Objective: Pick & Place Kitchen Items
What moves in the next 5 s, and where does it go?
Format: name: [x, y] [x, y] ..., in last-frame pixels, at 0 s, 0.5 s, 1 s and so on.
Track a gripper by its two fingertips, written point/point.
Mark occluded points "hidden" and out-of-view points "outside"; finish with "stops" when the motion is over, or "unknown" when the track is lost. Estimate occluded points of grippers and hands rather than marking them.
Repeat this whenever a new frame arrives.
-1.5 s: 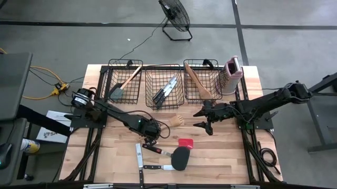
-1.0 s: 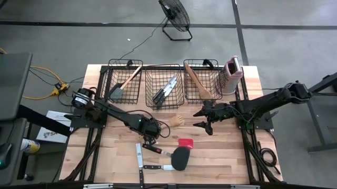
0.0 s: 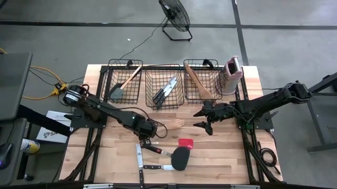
wooden slotted spoon: [165, 126] [171, 126] [177, 126] [181, 124] [183, 121] [186, 117] [187, 115] [188, 112] [190, 108] [197, 97] [204, 86]
robot's left gripper: [146, 133]/[147, 135] [144, 131]/[145, 134] [159, 129]/[159, 132] [167, 123]/[167, 126] [171, 119]/[171, 123] [171, 120]/[171, 123] [170, 120]/[171, 123] [170, 117]/[171, 126] [166, 112]/[168, 123] stops
robot's right gripper: [193, 125]/[193, 116] [198, 128]/[198, 121] [191, 129]/[191, 120] [183, 129]/[182, 119] [180, 125]/[180, 115] [179, 125]/[178, 114] [178, 121]/[178, 117] [177, 118]/[177, 115] [180, 108]/[180, 105] [195, 86]/[196, 84] [200, 75]/[202, 74]

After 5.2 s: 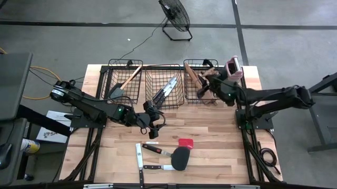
wooden slotted spoon: [206, 81] [208, 74] [208, 70] [203, 75] [201, 77] [200, 79] stops
robot's left gripper: [164, 113]/[166, 123] [164, 113]/[166, 123] [164, 113]/[166, 123] [164, 113]/[166, 123] [163, 113]/[165, 123] [162, 113]/[165, 123] [162, 113]/[165, 123] [162, 113]/[165, 123] [160, 113]/[163, 123] [156, 120]/[157, 130] [156, 129]/[155, 139]
robot's right gripper: [198, 74]/[200, 73] [200, 73]/[201, 71] [202, 73]/[203, 71] [199, 76]/[200, 74] [198, 76]/[200, 75] [196, 79]/[197, 77] [195, 77]/[197, 75] [196, 66]/[199, 63] [200, 67]/[202, 63] [194, 88]/[196, 84] [194, 106]/[195, 101]

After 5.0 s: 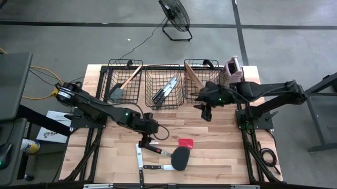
black turner spatula: [169, 154] [169, 154] [169, 154] [169, 154] [169, 154] [169, 154] [169, 155] [168, 148] [165, 127] [153, 101] [141, 82]
robot's left gripper: [156, 129]/[155, 139] [161, 136]/[158, 146] [161, 141]/[157, 151] [162, 144]/[157, 153] [162, 146]/[158, 155] [161, 148]/[157, 155] [159, 149]/[158, 153] [160, 144]/[159, 148] [158, 127]/[159, 131] [146, 103]/[148, 107] [135, 87]/[138, 90]
robot's right gripper: [194, 106]/[195, 101] [195, 114]/[195, 109] stops

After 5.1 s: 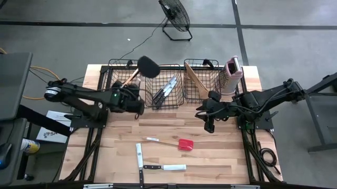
black turner spatula: [138, 79] [132, 75] [126, 74] [125, 75] [125, 78] stops
robot's left gripper: [133, 84]/[136, 87] [123, 78]/[126, 80] [115, 75]/[118, 78] [116, 77]/[118, 79] [117, 80]/[119, 82] [116, 79]/[121, 84] [118, 81]/[122, 85] [126, 87]/[128, 90] [134, 112]/[134, 112] [135, 137]/[135, 137] [140, 159]/[140, 159]

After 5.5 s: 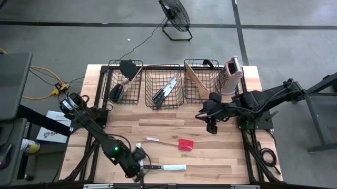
black-handled knife: [140, 165] [140, 165] [140, 165] [140, 165] [140, 165] [140, 165] [140, 165] [141, 166] [147, 157] [156, 142] [163, 114]
robot's left gripper: [139, 171]/[139, 171] [145, 178]/[145, 178] [144, 177]/[144, 179] [144, 172]/[139, 178] [145, 171]/[138, 176] [145, 173]/[138, 175] [142, 174]/[138, 175] [148, 168]/[146, 170] [153, 167]/[152, 169] [168, 145]/[167, 148] [180, 106]/[180, 108]
robot's right gripper: [198, 118]/[199, 113] [200, 120]/[201, 114] [203, 123]/[202, 117] [205, 122]/[204, 117] stops

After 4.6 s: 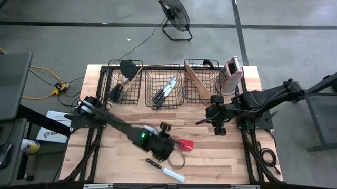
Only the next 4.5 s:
black-handled knife: [157, 139] [165, 108] [164, 90] [164, 89] [163, 87] [164, 87] [164, 89] [165, 91] stops
robot's left gripper: [171, 137]/[171, 140] [180, 100]/[181, 102] [175, 80]/[177, 82] [167, 74]/[169, 75] [165, 76]/[167, 77] [167, 81]/[169, 82] [167, 82]/[169, 83] [166, 83]/[169, 85] [165, 79]/[168, 81] [162, 89]/[165, 93]

